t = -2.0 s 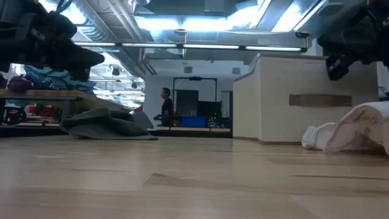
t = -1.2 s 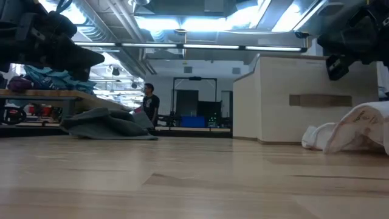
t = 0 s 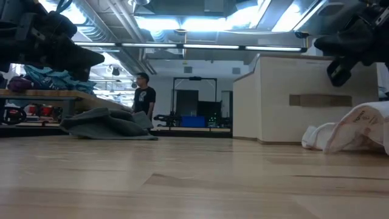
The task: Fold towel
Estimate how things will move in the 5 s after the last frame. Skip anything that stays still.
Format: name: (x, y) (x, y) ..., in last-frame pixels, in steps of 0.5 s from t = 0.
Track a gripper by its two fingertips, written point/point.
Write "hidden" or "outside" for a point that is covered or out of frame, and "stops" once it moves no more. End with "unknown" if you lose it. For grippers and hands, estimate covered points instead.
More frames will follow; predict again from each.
robot's right gripper: (314, 39)/(313, 40) (313, 40)/(311, 43) (315, 25)/(307, 42) (310, 27)/(304, 42) outside/(300, 4) outside/(279, 13) outside/(269, 16) (174, 24)/(177, 32) (161, 102)/(162, 96) (147, 120)/(150, 114) (148, 133)/(152, 127)

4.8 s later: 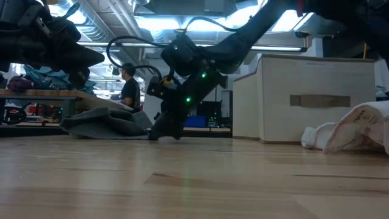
dark grey towel: (106, 125) (106, 125) (108, 124) (140, 108) (169, 76) (168, 78) (166, 81) stops
robot's left gripper: (103, 62)/(103, 62) (103, 62)/(103, 62) (103, 61)/(103, 61) (106, 34)/(105, 34) (105, 26)/(105, 26) (104, 10)/(104, 9) (122, 58)/(123, 54) (117, 93)/(123, 87) (103, 122)/(105, 118) (101, 124)/(103, 120) (101, 124)/(103, 120)
robot's right gripper: (149, 131)/(151, 125) (144, 141)/(148, 136) (148, 120)/(148, 120) (163, 57)/(163, 57) outside outside outside outside outside outside outside

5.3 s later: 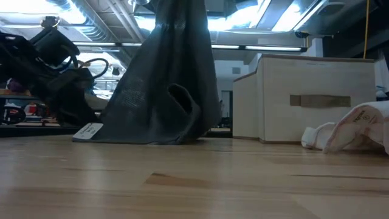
dark grey towel: (165, 84) (165, 84) (175, 75) (179, 68) (166, 69) (167, 71) (160, 69) (149, 66) (147, 67) (152, 72) (165, 80)
robot's left gripper: (97, 131)/(98, 126) (99, 131)/(98, 130) (131, 73)/(131, 73) (121, 15)/(121, 15) (113, 16)/(113, 16) (113, 17)/(113, 17) (105, 20)/(105, 20) outside outside outside (125, 40)/(125, 40)

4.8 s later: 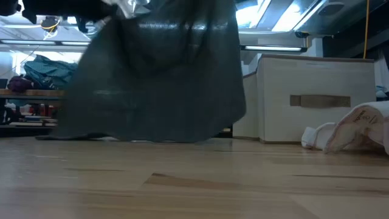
dark grey towel: (155, 75) (181, 86) (203, 97) (196, 105) (187, 109) (183, 110) (183, 111) (183, 110) (183, 109) (180, 103) (131, 88)
robot's left gripper: (121, 14)/(121, 14) (123, 50)/(122, 48) outside outside outside (156, 7)/outside (157, 15)/(157, 9) (157, 14)/(157, 14) (154, 9)/(154, 9) outside outside
robot's right gripper: outside outside outside outside outside outside (151, 1)/(151, 1) outside outside outside outside

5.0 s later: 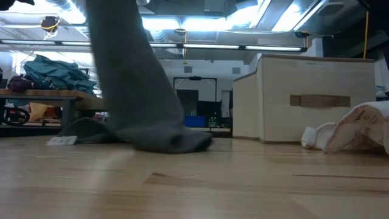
dark grey towel: (131, 88) (121, 87) (121, 87) (120, 87) (117, 87) (115, 86) (122, 84) (136, 79) (149, 74) (137, 65) (148, 62)
robot's right gripper: outside outside (144, 21)/(148, 27) (151, 33)/(152, 38) (145, 48)/(145, 55) (168, 83)/(166, 90) (170, 86)/(169, 89) (179, 86)/(179, 86) (212, 36)/(212, 36) outside outside

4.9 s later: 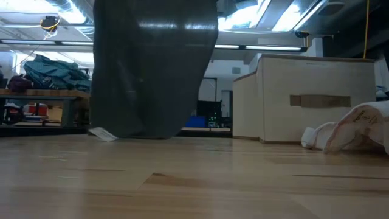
dark grey towel: (149, 62) (143, 64) (151, 64) (158, 64) (158, 65) (144, 65) (130, 65) (126, 69) (138, 78) (144, 79) (144, 74)
robot's right gripper: outside outside outside outside outside outside outside outside outside outside (221, 10)/(221, 10)

